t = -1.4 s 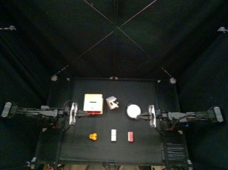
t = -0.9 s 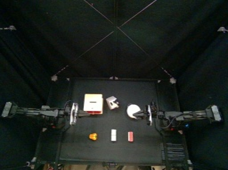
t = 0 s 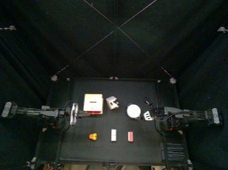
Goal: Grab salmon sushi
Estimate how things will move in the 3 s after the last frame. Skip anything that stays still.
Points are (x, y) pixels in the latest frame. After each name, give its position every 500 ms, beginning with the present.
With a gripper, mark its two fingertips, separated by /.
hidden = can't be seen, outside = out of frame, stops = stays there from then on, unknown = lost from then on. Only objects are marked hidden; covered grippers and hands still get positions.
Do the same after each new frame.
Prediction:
robot's right gripper: (139, 119)/(139, 119) (139, 123)/(139, 123) (138, 129)/(138, 129) (133, 133)/(133, 133) (130, 135)/(135, 134) (128, 136)/(135, 134) (127, 137)/(134, 135)

